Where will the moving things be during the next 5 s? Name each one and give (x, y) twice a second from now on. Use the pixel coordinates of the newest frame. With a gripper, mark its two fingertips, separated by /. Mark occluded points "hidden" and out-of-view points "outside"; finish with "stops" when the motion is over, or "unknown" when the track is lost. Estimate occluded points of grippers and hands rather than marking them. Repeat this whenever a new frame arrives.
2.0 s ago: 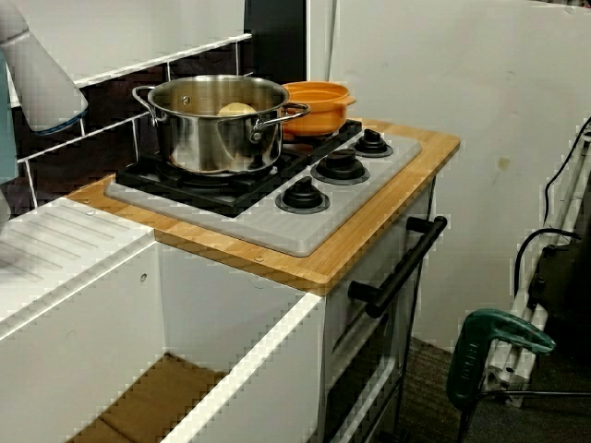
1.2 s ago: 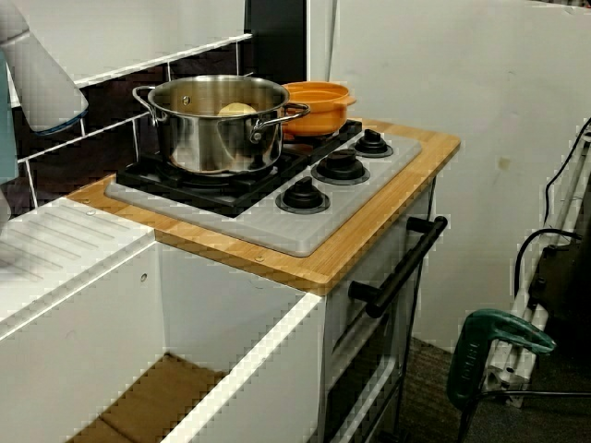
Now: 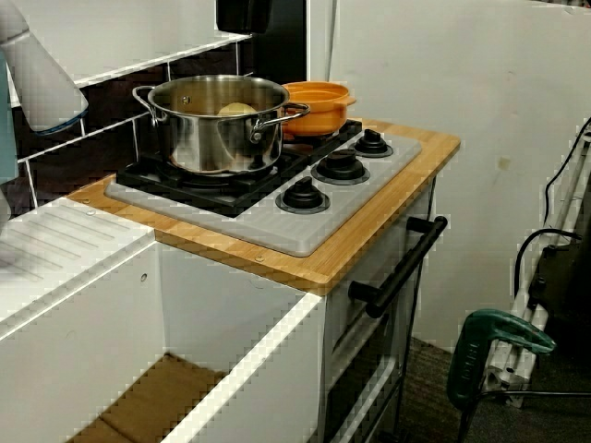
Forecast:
black robot gripper: (232, 31)/(253, 30) (230, 53)/(246, 48) (228, 75)/(239, 66) (234, 82)/(235, 69) (245, 78)/(234, 62) (243, 86)/(228, 70) (241, 94)/(223, 78) (241, 105)/(221, 88) (243, 117)/(222, 100) (241, 125)/(218, 107) (242, 127)/(218, 110)

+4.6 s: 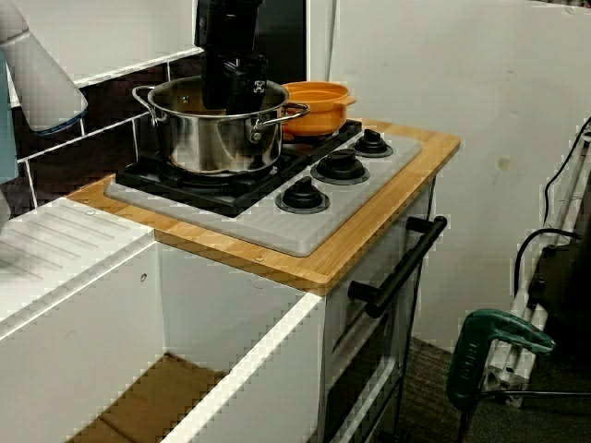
black robot gripper: (240, 126)/(217, 109) (242, 127)/(219, 110) (245, 128)/(221, 111) (245, 129)/(222, 112) (245, 131)/(223, 113) (242, 132)/(221, 114) (238, 134)/(220, 119) (235, 135)/(227, 127) (242, 116)/(236, 111) (250, 96)/(246, 92) (249, 93)/(249, 86)

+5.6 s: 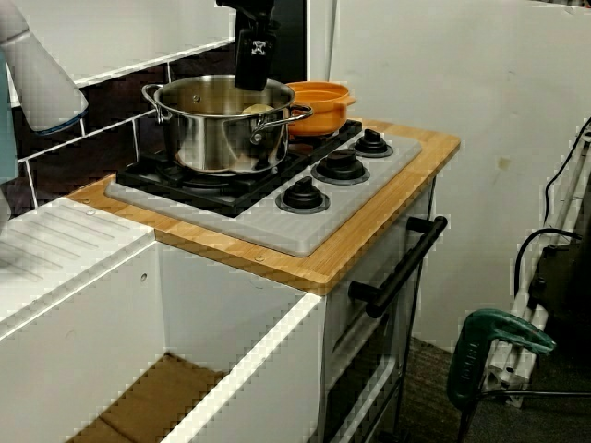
black robot gripper: (248, 90)/(254, 79) (244, 66)/(259, 54) (267, 57)/(288, 47) (296, 54)/(320, 46) (319, 61)/(344, 53) (316, 67)/(340, 60) (313, 74)/(337, 68) (314, 78)/(338, 72) (318, 80)/(342, 74) (322, 82)/(346, 76) (325, 86)/(349, 80)

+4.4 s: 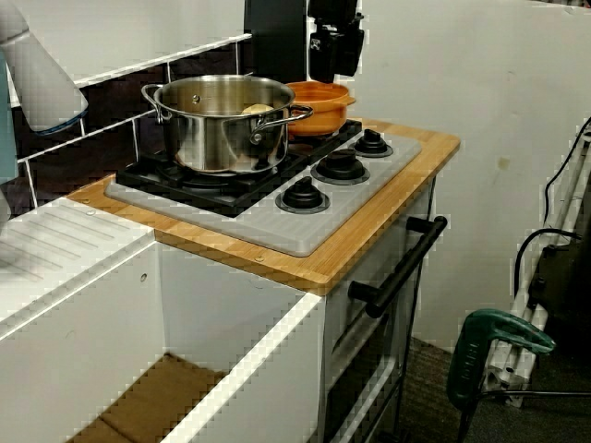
orange plastic pot: (312, 108) (312, 108) (312, 108) (312, 108) (312, 108) (313, 110) (314, 112) (314, 95) (313, 78) (315, 65) (317, 54)
black robot gripper: (321, 81)/(345, 75) (324, 85)/(348, 79) (324, 90)/(348, 83) (319, 94)/(344, 86) (314, 99)/(339, 90) (320, 101)/(337, 95) (326, 103)/(335, 100) (327, 86)/(336, 82) (328, 68)/(338, 64) (330, 55)/(340, 51) (333, 44)/(343, 40)

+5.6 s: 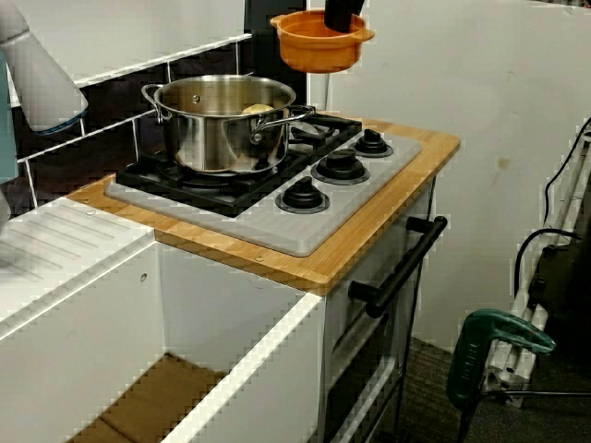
orange plastic pot: (320, 41) (319, 41) (315, 51) (313, 66) (312, 85) (311, 103) stops
black robot gripper: (337, 31)/(347, 28) (335, 32)/(345, 28) (331, 41)/(341, 38) (328, 56)/(338, 52) (325, 74)/(336, 70) (323, 92)/(334, 88) (318, 87)/(336, 83) (311, 78)/(334, 73) (294, 74)/(317, 68) (277, 70)/(299, 64) (260, 66)/(282, 59)

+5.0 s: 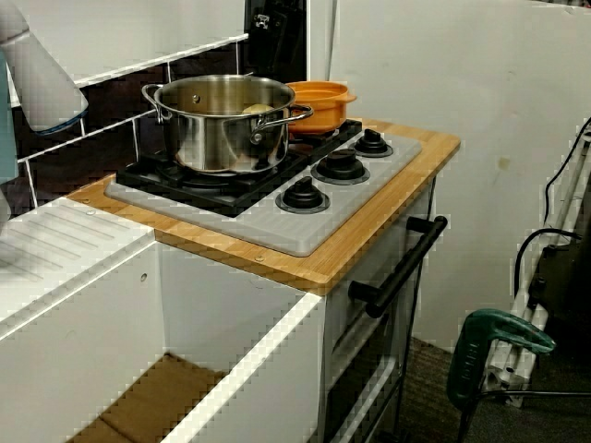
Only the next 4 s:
black robot gripper: (260, 66)/(282, 59) (235, 77)/(255, 71) (221, 100)/(245, 90) (212, 108)/(237, 97) (204, 107)/(230, 96) (201, 102)/(227, 89) (201, 93)/(227, 78) (196, 98)/(221, 83) (191, 102)/(216, 87)

